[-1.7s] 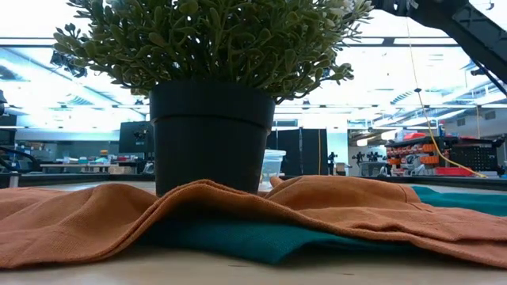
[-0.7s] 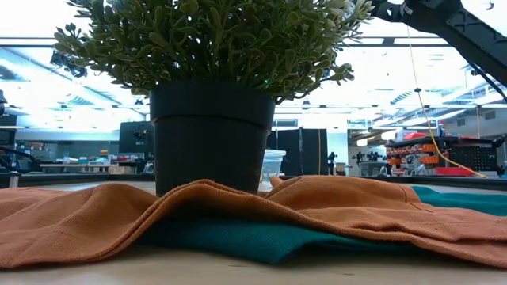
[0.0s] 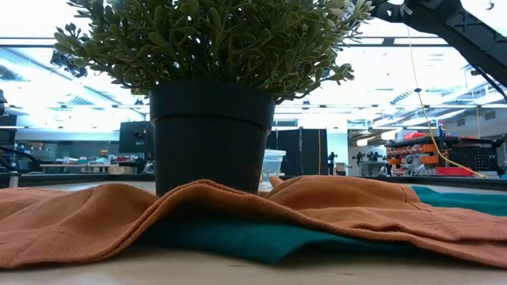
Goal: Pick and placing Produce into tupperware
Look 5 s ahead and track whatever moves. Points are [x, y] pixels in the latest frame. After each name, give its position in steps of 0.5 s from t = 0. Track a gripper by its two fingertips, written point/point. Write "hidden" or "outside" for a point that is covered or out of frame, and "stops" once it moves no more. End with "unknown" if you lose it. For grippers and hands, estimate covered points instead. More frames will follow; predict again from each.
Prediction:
robot's left gripper: outside outside outside outside [248, 21]/[256, 7] [232, 32]/[242, 21] [225, 74]/[238, 66] [248, 101]/[261, 95] [240, 120]/[249, 114] [246, 119]/[253, 114] [250, 119]/[256, 115]
robot's right gripper: [213, 162]/[218, 162] [220, 145]/[224, 147] [270, 82]/[270, 89] [352, 72]/[351, 80] [379, 79]/[378, 88] [389, 90]/[385, 99] [392, 92]/[387, 100] [411, 100]/[406, 108] [410, 101]/[409, 109] [413, 98]/[416, 108] [390, 88]/[390, 98]

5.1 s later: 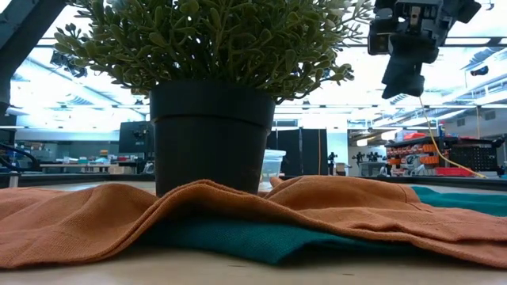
robot's left gripper: [249, 118]/[257, 114] [243, 117]/[263, 110] [229, 128]/[270, 119] [223, 151]/[265, 150] [222, 160]/[270, 160] [217, 171]/[265, 175] [211, 185]/[260, 191] [212, 186]/[261, 191] [226, 183]/[267, 186] [231, 183]/[261, 185] [234, 183]/[256, 184]

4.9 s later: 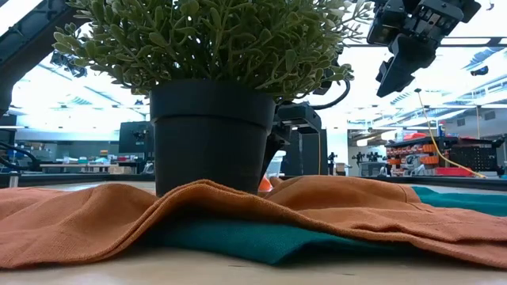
orange toy carrot: [261, 185] [267, 161] [274, 137] [283, 117] hidden hidden hidden hidden hidden hidden hidden
robot's left gripper: [235, 183]/[257, 184] [232, 167]/[254, 168] [266, 137]/[287, 132] [277, 122]/[295, 117] [237, 128]/[253, 127] [216, 130]/[231, 130] [203, 154]/[217, 156] [201, 159]/[216, 162] [205, 160]/[222, 163] [226, 144]/[243, 145] [285, 108]/[296, 103]
robot's right gripper: [384, 88]/[380, 94] [384, 88]/[380, 94] [383, 87]/[379, 93] [384, 88]/[380, 94] [385, 88]/[381, 94] [385, 88]/[381, 94] [384, 88]/[380, 94] [383, 88]/[379, 94] [383, 87]/[379, 93] [383, 87]/[379, 93] [400, 86]/[396, 92]

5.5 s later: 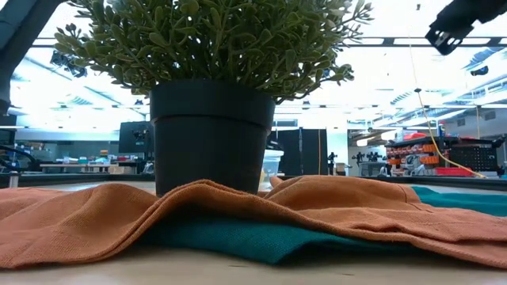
robot's left gripper: [314, 64]/[319, 60] [322, 24]/[324, 21] [331, 12]/[333, 9] [333, 11]/[334, 8] [320, 10]/[321, 8] [311, 8]/[313, 5] [312, 6]/[313, 3] [312, 6]/[314, 2] [312, 6]/[313, 3] outside outside
robot's right gripper: [436, 22]/[432, 27] [415, 34]/[415, 34] [385, 33]/[385, 33] [382, 41]/[382, 41] [394, 28]/[394, 28] outside [407, 53]/[407, 53] [406, 68]/[406, 68] [404, 81]/[404, 81] stops

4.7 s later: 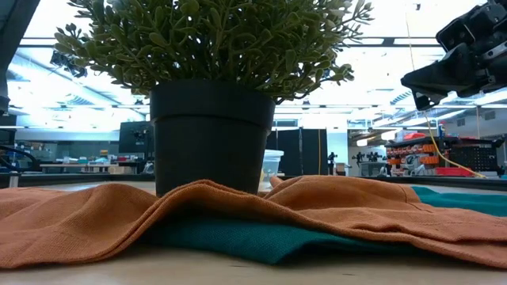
robot's left gripper: outside outside outside outside outside [139, 0]/outside [126, 2]/[125, 1] [127, 18]/[125, 15] [130, 59]/[129, 57] [129, 69]/[128, 69] [131, 65]/[127, 60]

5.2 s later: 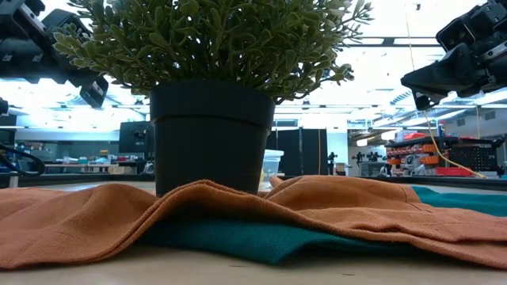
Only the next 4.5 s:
robot's right gripper: [404, 82]/[404, 82] [409, 57]/[409, 57] stops

